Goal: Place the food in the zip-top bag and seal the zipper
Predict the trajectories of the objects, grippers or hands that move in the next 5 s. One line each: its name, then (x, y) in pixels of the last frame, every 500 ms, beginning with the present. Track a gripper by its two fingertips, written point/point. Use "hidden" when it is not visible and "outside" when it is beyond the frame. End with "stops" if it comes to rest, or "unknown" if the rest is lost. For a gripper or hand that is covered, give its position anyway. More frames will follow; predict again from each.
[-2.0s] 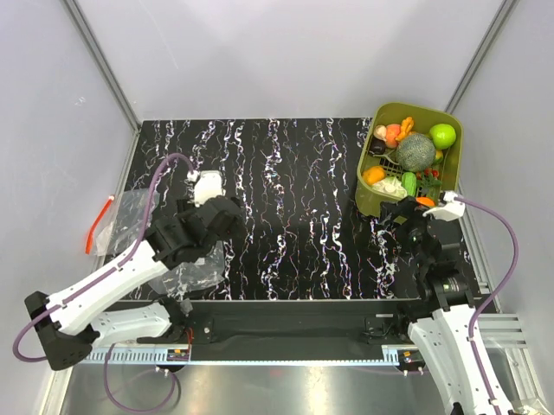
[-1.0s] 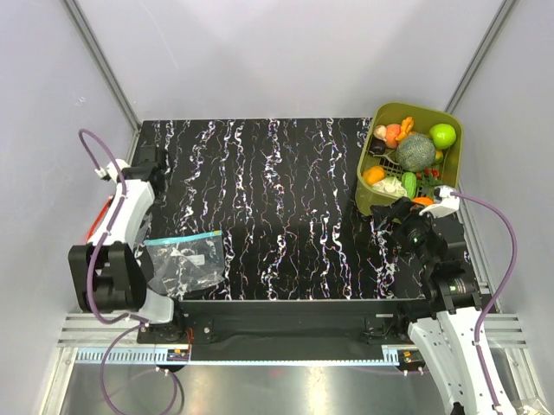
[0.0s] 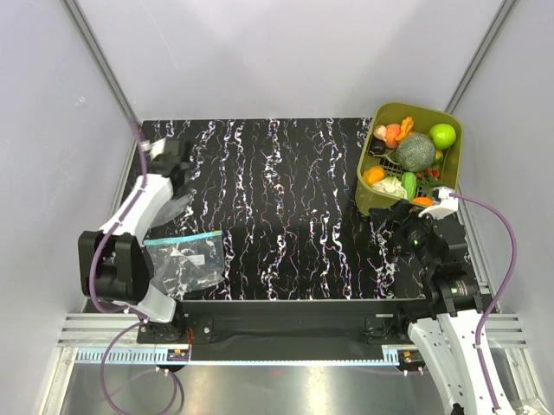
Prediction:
clear zip-top bag with orange zipper: (151, 207) (317, 182) (328, 236) (331, 255) (332, 256) (333, 257) (311, 261) (287, 265) (284, 268) (280, 269) (274, 258)
robot's left gripper: (182, 193)/(182, 193) (313, 192)/(313, 192) (273, 213)/(283, 195) (268, 201)/(294, 197) (285, 250)/(314, 261) (270, 249)/(299, 260) (238, 217)/(268, 220) (247, 209)/(275, 215) (256, 242)/(274, 250) (260, 250)/(272, 261) (265, 258)/(272, 265)
robot's right gripper: (371, 209)/(396, 215) (370, 208)/(395, 213) (369, 208)/(395, 214) (361, 212)/(385, 219) (358, 235)/(378, 250) (364, 252)/(364, 252) (330, 237)/(330, 237) (296, 245)/(296, 245) (303, 246)/(303, 246) (298, 250)/(298, 250) (296, 250)/(296, 250)

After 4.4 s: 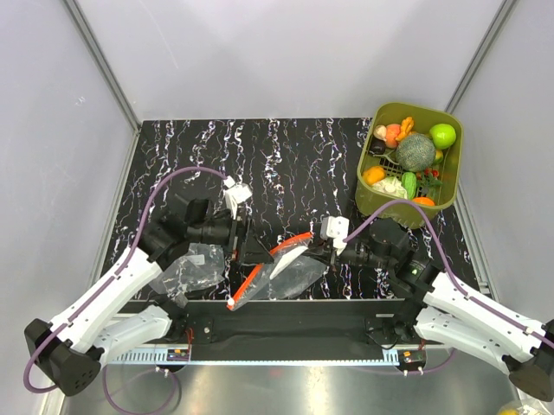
clear zip-top bag with orange zipper: (281, 271) (276, 261) (270, 250) (250, 225) (237, 230) (234, 232) (237, 232) (240, 232) (247, 237) (249, 235) (252, 233)
robot's left gripper: (261, 248)/(274, 259) (263, 255)/(271, 264) (271, 256)/(271, 256) (253, 220)/(253, 220) (242, 222)/(242, 222) (252, 226)/(252, 226) (256, 229)/(256, 229) (258, 231)/(258, 231) (243, 225)/(270, 234) (260, 231)/(276, 236) (264, 233)/(274, 236)
robot's right gripper: (299, 250)/(299, 250) (296, 250)/(296, 250) (295, 247)/(300, 234) (287, 198)/(312, 189) (264, 206)/(289, 214) (262, 206)/(280, 213) (259, 204)/(275, 211) (264, 208)/(270, 210) (279, 223)/(279, 223) stops

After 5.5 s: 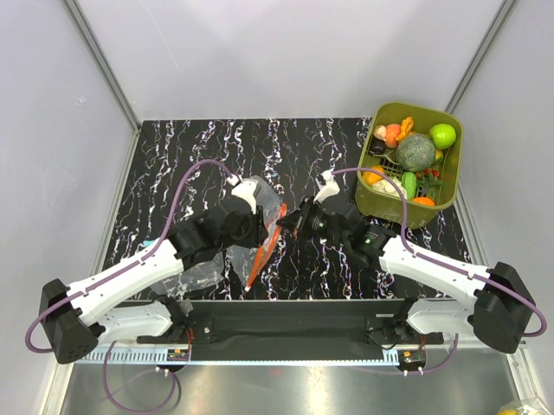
clear zip-top bag with orange zipper: (253, 232) (259, 227) (265, 223) (271, 220) (265, 214) (272, 210) (270, 210) (276, 209) (277, 204) (276, 211) (267, 205)
robot's left gripper: (259, 232)/(267, 233) (267, 234)/(267, 234) (272, 222)/(272, 222) (258, 211)/(258, 211) (249, 220)/(274, 230) (255, 225)/(283, 233) (260, 225)/(285, 231) (264, 221)/(273, 223) (238, 200)/(240, 200) (243, 199)/(243, 199) (252, 185)/(252, 185)
robot's right gripper: (279, 222)/(279, 222) (280, 225)/(291, 227) (274, 242)/(293, 245) (298, 232)/(298, 232) (295, 228)/(295, 228) (290, 226)/(290, 226) (286, 226)/(286, 226) (282, 224)/(282, 224) (306, 231)/(306, 231) (303, 228)/(314, 231) (281, 205)/(305, 207)

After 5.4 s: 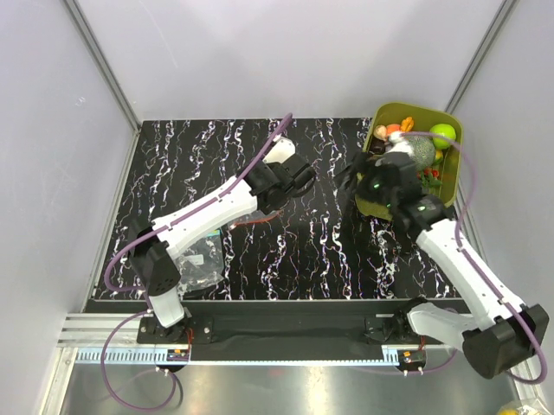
clear zip-top bag with orange zipper: (260, 201) (261, 205) (261, 211) (261, 215) (261, 212) (257, 207) (254, 202) (250, 201) stops
green netted melon with stem: (415, 152) (415, 152) (415, 152) (411, 161) (400, 180) (400, 180) (408, 176) (425, 174) stops
olive green plastic basket: (409, 164) (409, 164) (409, 164) (406, 169) (400, 178) (400, 178) (400, 178) (410, 178) stops
green apple: (442, 136) hidden hidden (438, 148) (429, 170) (429, 170) hidden (426, 141) hidden hidden hidden
yellow-orange fruit: hidden (373, 176) (373, 176) (371, 179) (365, 187) (365, 187) (370, 183) (396, 184) (402, 186) stops
round orange: hidden hidden (423, 205) (421, 207) (417, 213) (417, 213) (417, 213) (425, 215) stops
robot's left gripper: (250, 186)/(250, 186) (258, 193)/(258, 193) (267, 205)/(267, 205) (256, 211)/(256, 211) (257, 204)/(257, 204) (257, 200)/(257, 200) (250, 193)/(250, 193) (246, 195)/(246, 195) (245, 194)/(245, 194) stops
robot's right gripper: (337, 177)/(362, 186) (399, 139)/(424, 155) (402, 128)/(425, 143) (417, 136)/(439, 152) (406, 155)/(429, 174) (391, 166)/(415, 184) (388, 183)/(412, 196) (416, 174)/(438, 191) (416, 161)/(436, 177) (392, 157)/(403, 165) (388, 172)/(399, 179)

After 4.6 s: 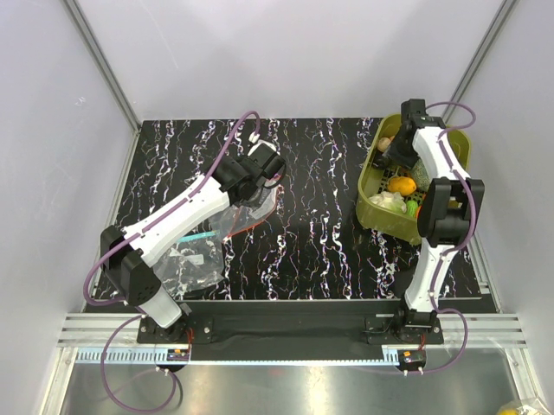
clear zip-top bag with orange zipper: (247, 203) (251, 204) (254, 204) (258, 205) (262, 206) (286, 213) (311, 220) (316, 217) (311, 209) (313, 198) (328, 191)
green netted melon with stem: (428, 173) (425, 171) (421, 169) (417, 166) (413, 164) (387, 177) (360, 190) (364, 201) (358, 207) (365, 201) (389, 187)
robot's left gripper: (243, 198)/(243, 198) (242, 197)/(242, 197) (240, 197)/(240, 197) (241, 190)/(241, 190) (262, 198)/(262, 198) (301, 209)/(301, 209) (332, 203)/(332, 203) (332, 196)/(332, 196) (342, 187)/(342, 187) (346, 190)/(346, 190) (368, 171)/(368, 171)
robot's right gripper: (388, 164)/(400, 171) (386, 178)/(398, 184) (391, 184)/(391, 184) (407, 147)/(407, 147) (402, 142)/(402, 142) (384, 152)/(384, 152) (368, 169)/(368, 169) (360, 183)/(360, 183) (354, 188)/(354, 188) (351, 188)/(351, 188) (356, 156)/(356, 156)

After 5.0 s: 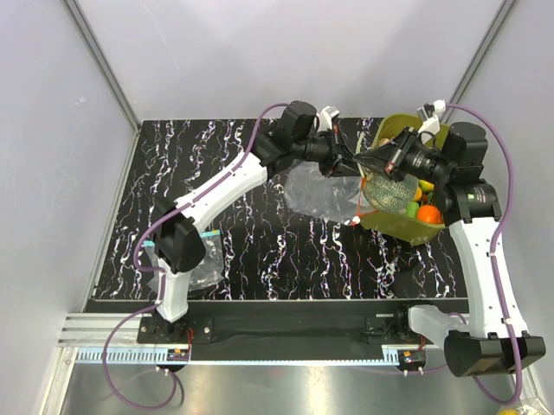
clear zip-top bag with orange zipper: (325, 192) (337, 192) (335, 195) (317, 197) (307, 194) (305, 196) (303, 194) (309, 195) (313, 197) (317, 200) (315, 221)
green netted melon with stem: (389, 188) (392, 184) (390, 181) (377, 171) (368, 166) (366, 178) (355, 191) (358, 198) (364, 206) (351, 215) (350, 230)
robot's left gripper: (367, 173)/(367, 173) (369, 179)/(369, 179) (364, 174)/(364, 174) (355, 172)/(355, 172) (344, 168)/(344, 168) (346, 162)/(346, 162) (346, 168)/(346, 168) (352, 174)/(352, 174) (354, 174)/(354, 174) (356, 180)/(356, 180) (353, 206)/(353, 206)
robot's right gripper: (355, 158)/(355, 158) (364, 160)/(364, 160) (362, 146)/(362, 146) (362, 137)/(362, 137) (360, 143)/(360, 143) (358, 146)/(358, 146) (350, 174)/(350, 174) (350, 175)/(350, 175) (349, 176)/(350, 183) (358, 182)/(369, 195) (372, 239)/(373, 239)

